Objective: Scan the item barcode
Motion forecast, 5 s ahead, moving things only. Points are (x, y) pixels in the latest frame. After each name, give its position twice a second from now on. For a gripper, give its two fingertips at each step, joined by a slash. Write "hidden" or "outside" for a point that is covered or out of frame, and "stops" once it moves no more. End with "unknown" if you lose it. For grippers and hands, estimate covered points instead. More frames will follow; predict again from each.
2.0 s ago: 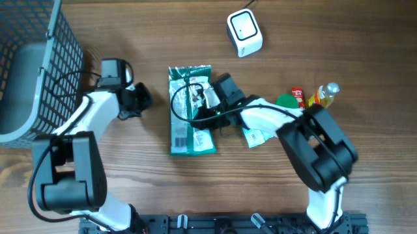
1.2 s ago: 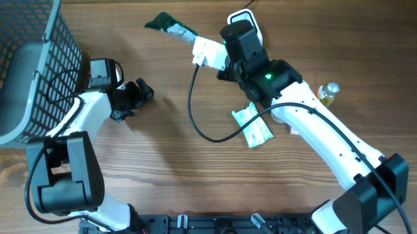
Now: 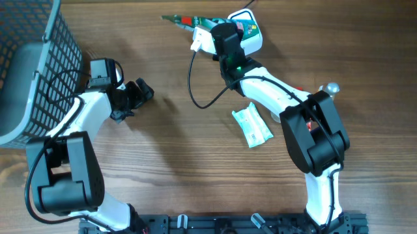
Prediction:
green 3M gloves packet: (210, 25) (213, 25) (224, 35) (218, 88) (209, 118) stops
robot's right gripper: (224, 30)/(224, 30) (224, 32)/(224, 31) (232, 36)/(232, 36) (219, 106)/(220, 106) (211, 112)/(231, 111) (212, 108)/(241, 107) (212, 108)/(241, 107) (212, 108)/(240, 106) (212, 108)/(240, 106) (213, 105)/(242, 103) (234, 97)/(265, 88)

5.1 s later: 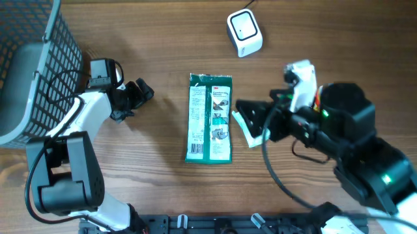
robot's left gripper: (131, 109)/(152, 92) (131, 109)/(152, 92) (131, 109)/(152, 92) (131, 109)/(152, 92) (131, 109)/(152, 92) (131, 109)/(152, 92) (107, 76)/(133, 61) (92, 101)/(123, 89) (105, 137)/(137, 135) (83, 116)/(121, 131) (94, 115)/(125, 116)
robot's right gripper: (239, 103)/(270, 92) (331, 120)/(376, 112) (316, 119)/(362, 110) (291, 123)/(325, 118) stops

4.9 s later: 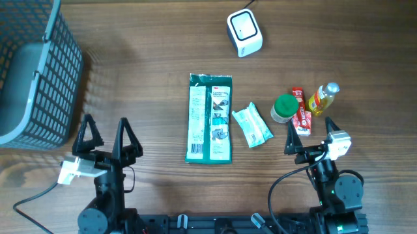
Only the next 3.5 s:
robot's left gripper: (90, 115)/(122, 118) (110, 127)/(137, 120) (109, 125)/(141, 122) (112, 124)/(145, 123) stops

